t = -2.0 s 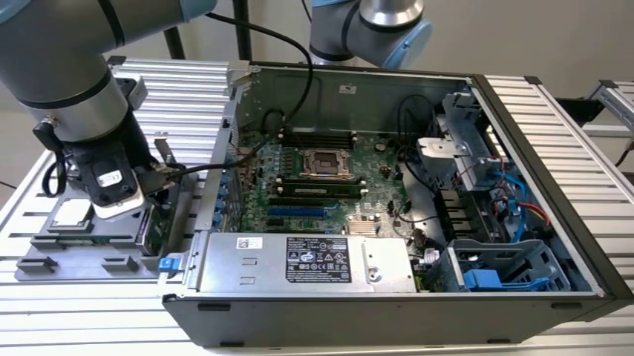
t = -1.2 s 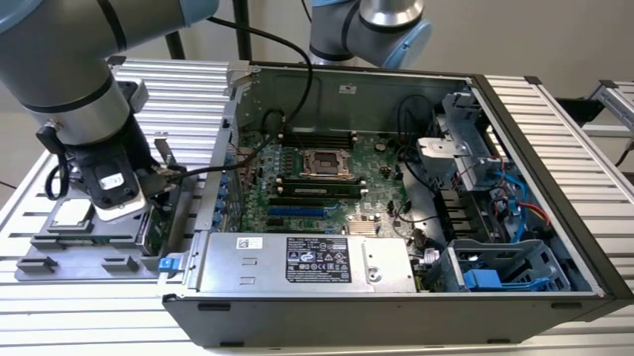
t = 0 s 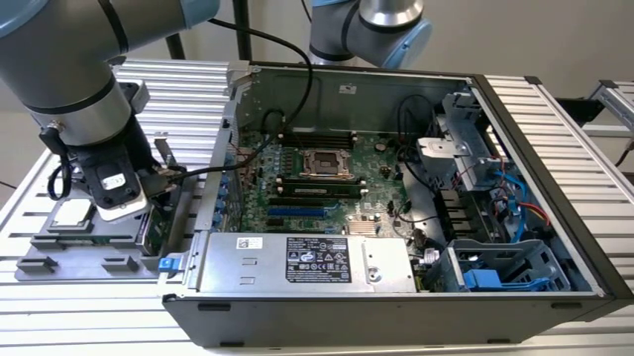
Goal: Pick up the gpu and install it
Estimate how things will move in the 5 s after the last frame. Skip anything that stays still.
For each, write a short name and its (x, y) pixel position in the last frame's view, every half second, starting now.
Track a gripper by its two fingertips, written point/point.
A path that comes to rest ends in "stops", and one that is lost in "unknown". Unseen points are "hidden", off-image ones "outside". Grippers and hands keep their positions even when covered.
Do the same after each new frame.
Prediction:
gripper: (184, 213)/(124, 211) (184, 213)/(124, 211) (157, 217)/(157, 217) stops

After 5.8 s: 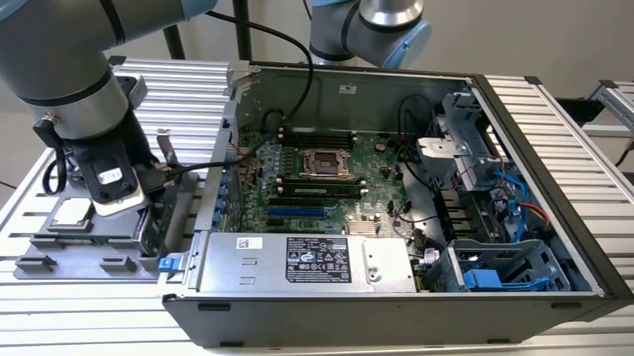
green graphics card: (158, 206) (158, 205) (157, 204) (157, 204) (156, 202) (155, 201) (154, 199) (152, 197) (150, 194) (149, 191) (147, 189)
gripper: (155, 213)/(155, 213) (154, 211)/(154, 211) (154, 210)/(154, 210) (154, 210)/(154, 210) (153, 209)/(153, 209) (152, 207)/(152, 207) (151, 204)/(151, 204) (149, 201)/(149, 201) (148, 198)/(148, 198) (146, 195)/(146, 195) (145, 192)/(145, 192)

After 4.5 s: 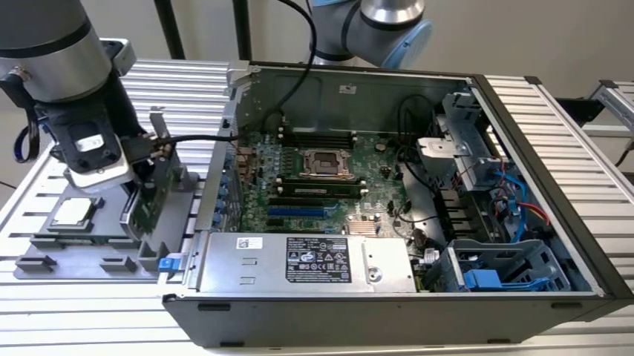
green graphics card: (149, 191) (147, 189) (147, 188) (147, 188) (146, 186) (145, 183) (143, 179) (141, 175) (139, 172) (138, 168) (136, 164)
gripper: (146, 195)/(146, 195) (145, 192)/(145, 192) (145, 192)/(145, 192) (144, 192)/(144, 192) (144, 191)/(144, 191) (142, 188)/(142, 188) (140, 184)/(140, 184) (138, 180)/(138, 180) (136, 176)/(136, 176) (134, 172)/(134, 172) (132, 169)/(132, 169)

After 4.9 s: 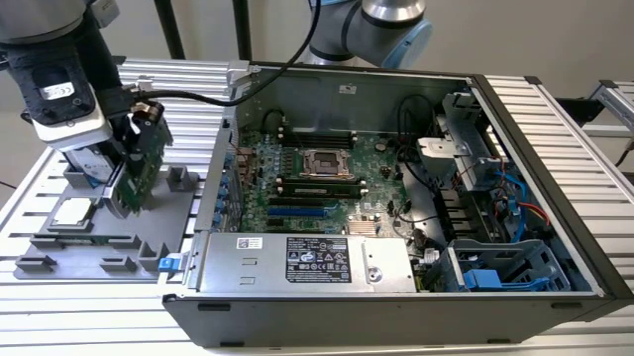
green graphics card: (137, 165) (135, 161) (133, 157) (131, 152) (129, 147) (126, 140) (124, 134) (121, 129) (118, 124) (115, 120) (113, 115)
gripper: (133, 169)/(133, 169) (131, 166)/(131, 166) (129, 162)/(129, 162) (126, 157)/(126, 157) (124, 152)/(124, 152) (121, 147)/(121, 147) (118, 141)/(118, 141) (115, 136)/(115, 136) (113, 131)/(113, 131) (109, 125)/(109, 125) (107, 120)/(107, 120)

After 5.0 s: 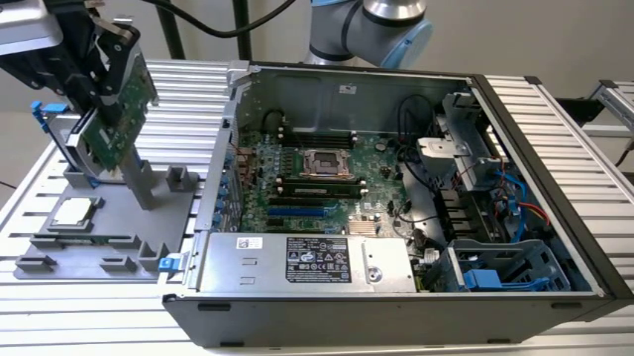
green graphics card: (113, 115) (110, 111) (107, 106) (105, 101) (104, 100) (106, 101) (111, 101) (117, 102) (124, 103) (133, 105) (138, 106)
gripper: (107, 120)/(107, 120) (104, 115)/(104, 115) (101, 109)/(101, 109) (99, 104)/(99, 104) (98, 104)/(98, 104) (101, 104)/(101, 104) (106, 104)/(106, 104) (114, 104)/(114, 104) (121, 105)/(121, 105) (129, 105)/(129, 105) (135, 105)/(135, 105)

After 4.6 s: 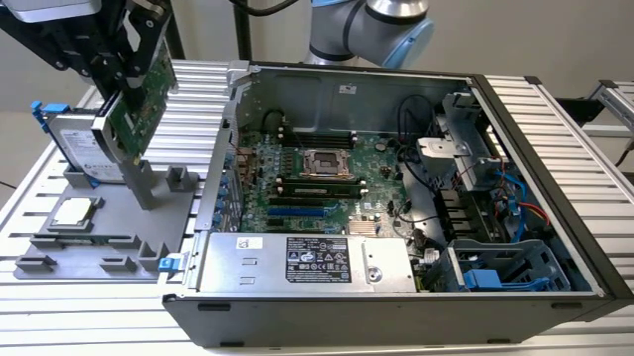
green graphics card: (135, 106) (138, 107) (140, 107) (142, 107) (146, 107) (151, 107) (156, 108) (161, 108) (167, 109) (174, 109) (179, 110)
gripper: (131, 105)/(131, 105) (135, 105)/(135, 105) (136, 105)/(136, 105) (138, 105)/(138, 105) (140, 105)/(140, 105) (145, 105)/(145, 105) (152, 105)/(152, 105) (159, 106)/(159, 106) (166, 106)/(166, 106) (173, 106)/(173, 106) (181, 106)/(181, 106)

